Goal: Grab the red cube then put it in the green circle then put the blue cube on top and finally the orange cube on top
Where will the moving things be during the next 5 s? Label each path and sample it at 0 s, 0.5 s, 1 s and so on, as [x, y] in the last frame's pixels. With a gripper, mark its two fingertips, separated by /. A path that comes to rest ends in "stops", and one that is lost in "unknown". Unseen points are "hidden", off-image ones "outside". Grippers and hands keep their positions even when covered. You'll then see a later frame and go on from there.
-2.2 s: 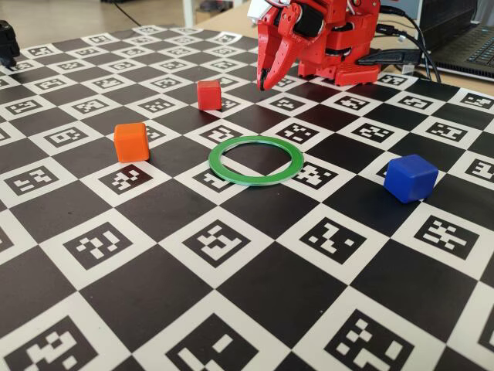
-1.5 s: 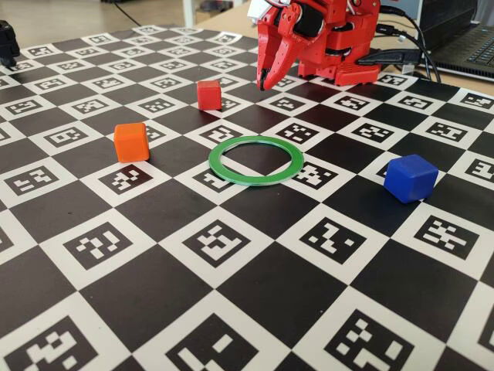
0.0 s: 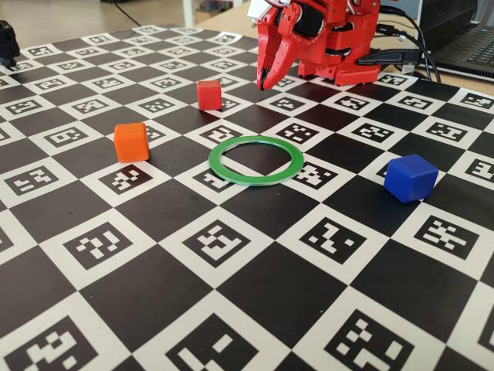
red robot gripper: [260, 89]/[264, 90] [260, 89]/[264, 90] [261, 90]/[266, 90] [273, 56]/[276, 57] [289, 18]/[292, 18] [284, 11]/[293, 14] [214, 27]/[262, 30] [185, 46]/[244, 52] [170, 65]/[232, 75] [170, 87]/[228, 96] [177, 93]/[227, 99]

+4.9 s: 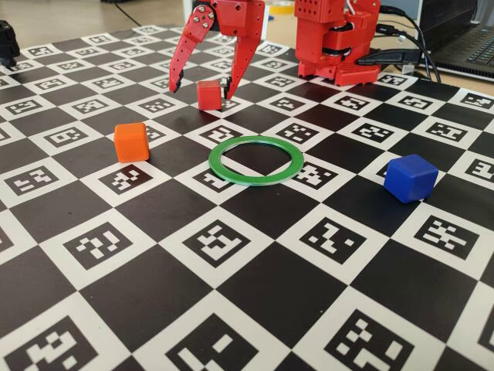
red cube: [209, 95] [208, 95] [208, 95] [211, 67] [226, 30] [252, 25] [266, 50] [264, 95] [260, 124] [258, 145] [257, 145]
red robot gripper: [174, 92]/[228, 99] [191, 97]/[223, 100] [191, 97]/[224, 100] [193, 68]/[228, 71] [208, 30]/[245, 35] [235, 27]/[271, 27] [251, 55]/[283, 47] [250, 102]/[279, 90] [247, 134]/[275, 119] [244, 155]/[272, 140] [243, 156]/[271, 140]

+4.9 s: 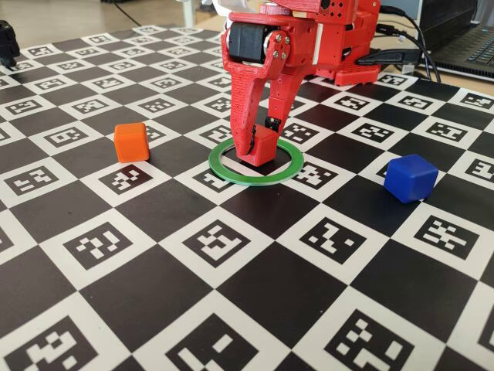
red robot gripper: [243, 155]/[271, 140] [240, 159]/[273, 141] [220, 158]/[271, 141] [208, 129]/[270, 121] [211, 89]/[272, 91] [219, 49]/[274, 63] [280, 24]/[311, 45] [367, 28]/[364, 42] [438, 58]/[402, 53] [492, 117]/[436, 94] [489, 153]/[422, 124]

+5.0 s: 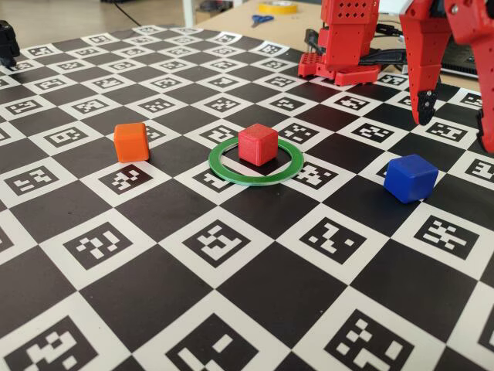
blue cube: [411, 179] [411, 179] [411, 179] [409, 178] [398, 168] [389, 142] [351, 74] [278, 29] [260, 45] [260, 82] [259, 102]
red robot gripper: [489, 153]/[422, 124] [452, 188]/[397, 151] [445, 199]/[393, 164] [425, 199]/[390, 168] [413, 193]/[385, 163] [400, 166]/[379, 139] [357, 96]/[347, 75] [264, 47]/[289, 32] [243, 63]/[277, 49] [243, 99]/[274, 86] [243, 119]/[273, 105]

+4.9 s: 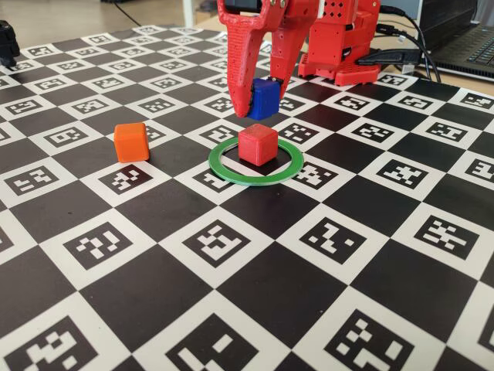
blue cube: [259, 99] [260, 112] [260, 113] stops
red robot gripper: [242, 117]/[273, 103] [245, 130]/[274, 115] [245, 131]/[274, 116] [245, 131]/[273, 116] [245, 134]/[273, 119] [231, 138]/[274, 120] [227, 114]/[278, 101] [192, 67]/[255, 67] [129, 33]/[212, 43] [83, 71]/[170, 79] [74, 119]/[154, 121]

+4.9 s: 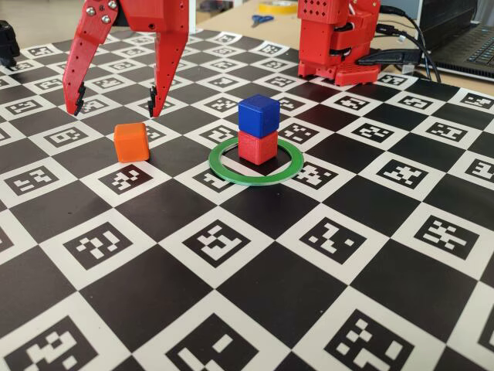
orange cube: [131, 142] [131, 142] [131, 142] [135, 141] [141, 140] [143, 101] [162, 33] [192, 17] [221, 38] [251, 58] [262, 72]
red robot gripper: [73, 114]/[154, 117] [77, 139]/[154, 138] [86, 148]/[159, 146] [101, 149]/[162, 147] [116, 150]/[163, 145] [122, 111]/[165, 107] [139, 42]/[184, 42] [170, 26]/[212, 26] [201, 49]/[240, 44] [233, 71]/[267, 62] [245, 85]/[277, 73]

